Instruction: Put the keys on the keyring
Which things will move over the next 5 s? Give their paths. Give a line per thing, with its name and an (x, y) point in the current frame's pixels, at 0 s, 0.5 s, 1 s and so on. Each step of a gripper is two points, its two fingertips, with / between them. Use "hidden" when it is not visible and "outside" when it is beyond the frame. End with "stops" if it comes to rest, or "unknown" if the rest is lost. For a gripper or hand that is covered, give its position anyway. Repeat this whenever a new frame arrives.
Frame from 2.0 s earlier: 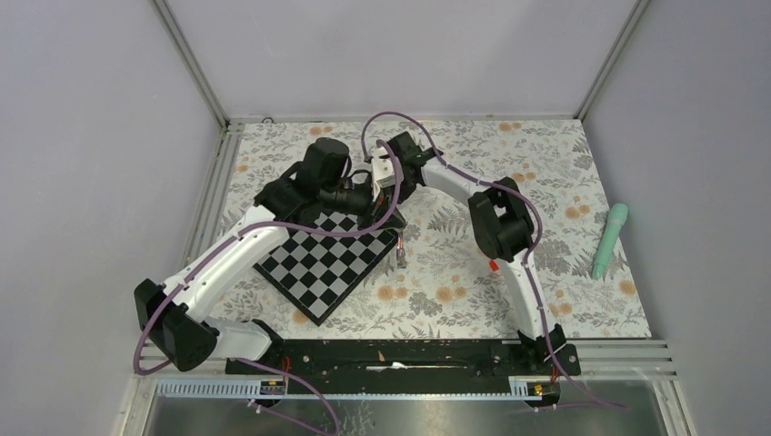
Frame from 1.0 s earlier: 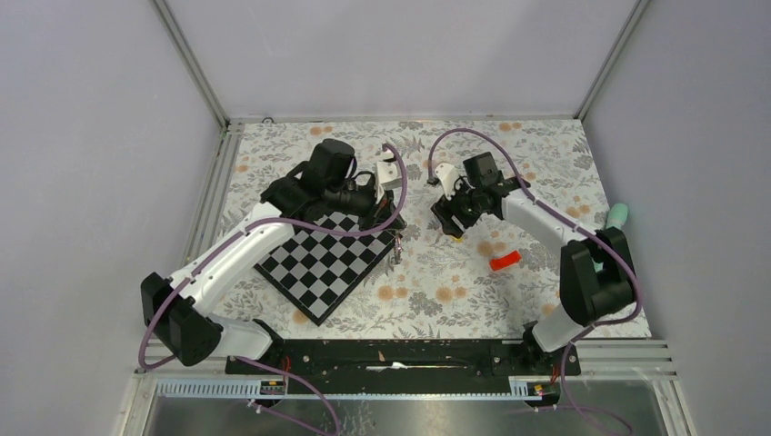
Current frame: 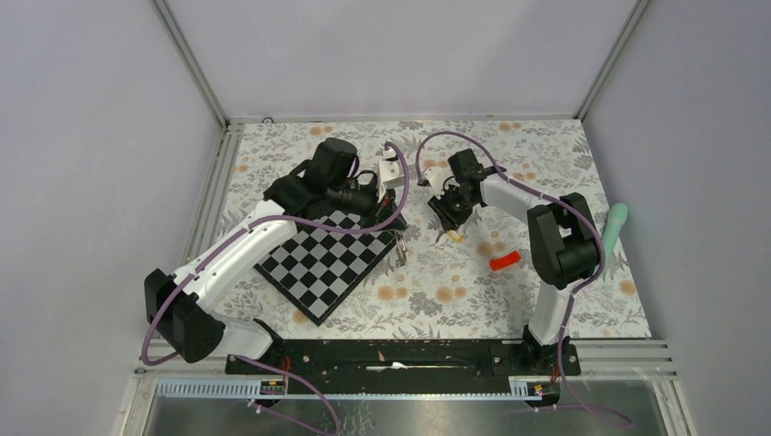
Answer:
metal keyring with blue-tagged keys: (401, 248) (401, 247) (401, 247) (401, 247) (401, 245) (406, 239) (416, 232) (421, 231) (423, 233) stops
key with yellow tag: (451, 236) (451, 236) (451, 236) (451, 236) (452, 215) (447, 213) (446, 210) (441, 216) (436, 220) stops
robot's left gripper: (407, 226)/(407, 226) (407, 226)/(407, 226) (407, 226)/(407, 226) (407, 226)/(407, 226) (406, 218)/(406, 218) (411, 213)/(411, 213) (421, 202)/(421, 202) (423, 202)/(424, 202) (425, 204)/(425, 204) (431, 208)/(431, 208) (430, 208)/(431, 208)
robot's right gripper: (445, 229)/(449, 223) (447, 230)/(449, 227) (448, 229)/(448, 229) (448, 229)/(448, 229) (448, 210)/(448, 210) (447, 203)/(447, 203) (443, 204)/(443, 204) (440, 212)/(440, 212) (436, 214)/(436, 214) (432, 216)/(432, 216) (434, 221)/(434, 221)

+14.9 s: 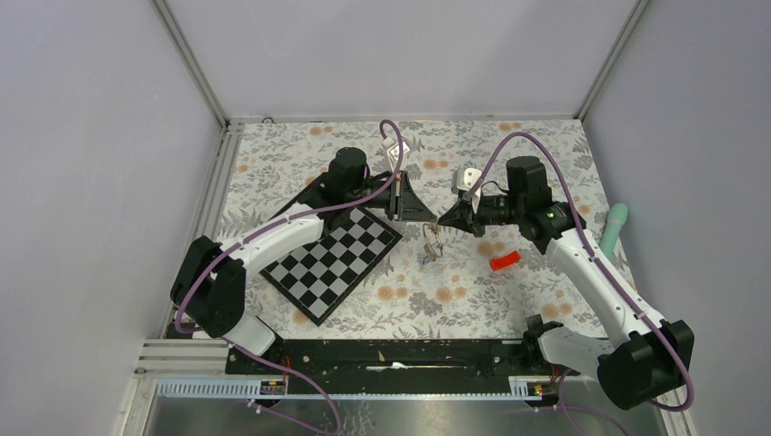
key with yellow tag: (437, 225) (438, 225) (438, 224) (438, 224) (436, 233) (433, 239) (431, 243) (429, 245) (428, 239) (434, 227) (433, 226)
robot's right gripper: (438, 221)/(438, 221) (438, 221)/(438, 221) (438, 219)/(438, 219) (440, 216)/(440, 216) (442, 217)/(444, 208) (442, 227)/(447, 203) (436, 244)/(436, 219) (428, 242)/(426, 228) (430, 235)/(430, 235) (436, 226)/(436, 226) (432, 223)/(432, 223)

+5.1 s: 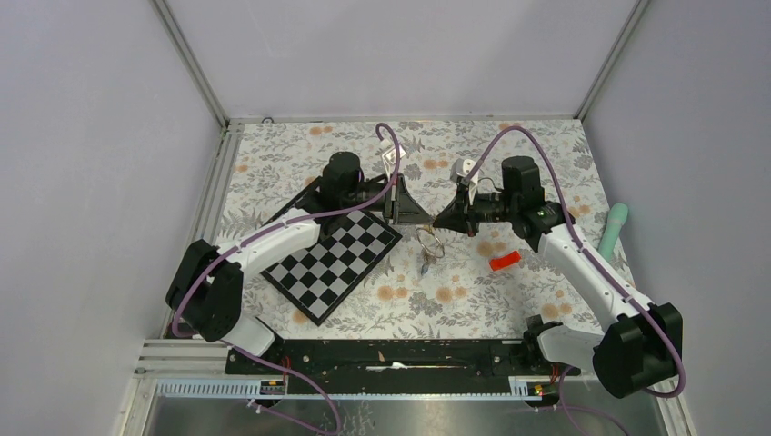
metal keyring with blue-tagged keys: (429, 247) (430, 246) (438, 242) (455, 234) (457, 239) (460, 246) stops
key with yellow tag: (432, 225) (436, 223) (446, 220) (466, 219) (479, 230) (494, 241) (502, 242) stops
robot's left gripper: (433, 220)/(433, 220) (433, 224)/(433, 224) (430, 223)/(434, 226) (404, 197)/(417, 202) (391, 191)/(407, 193) (390, 191)/(407, 193) (389, 189)/(406, 191) (387, 188)/(405, 190) (384, 185)/(402, 187) (371, 177)/(393, 178) (348, 152)/(375, 152)
robot's right gripper: (432, 222)/(432, 222) (438, 218)/(438, 218) (449, 215)/(449, 215) (459, 216)/(459, 216) (443, 212)/(443, 212) (489, 236)/(489, 236) (507, 241)/(507, 241) (514, 239)/(516, 236) (515, 243)/(522, 226) (507, 226)/(526, 199) (495, 196)/(525, 177)

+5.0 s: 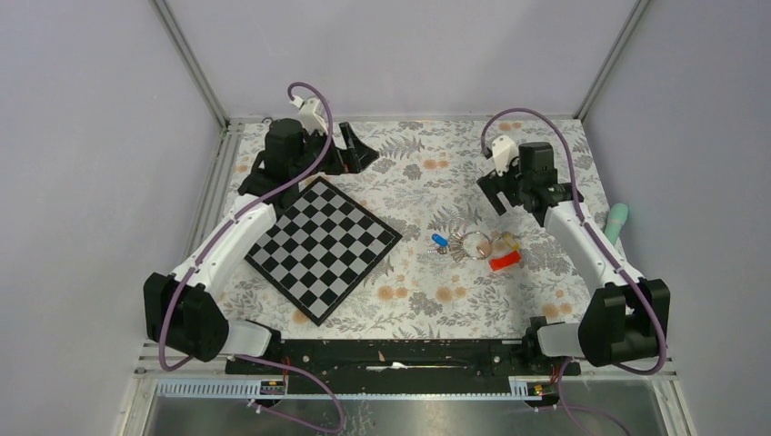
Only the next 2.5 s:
robot's left gripper: (350, 154)/(377, 153) (328, 147)/(359, 156) (295, 152)/(333, 162) stops
robot's right gripper: (497, 198)/(525, 178) (496, 171)/(533, 160) (507, 177)/(547, 167) (509, 178)/(549, 169) (504, 180)/(543, 171) (503, 179)/(542, 169)

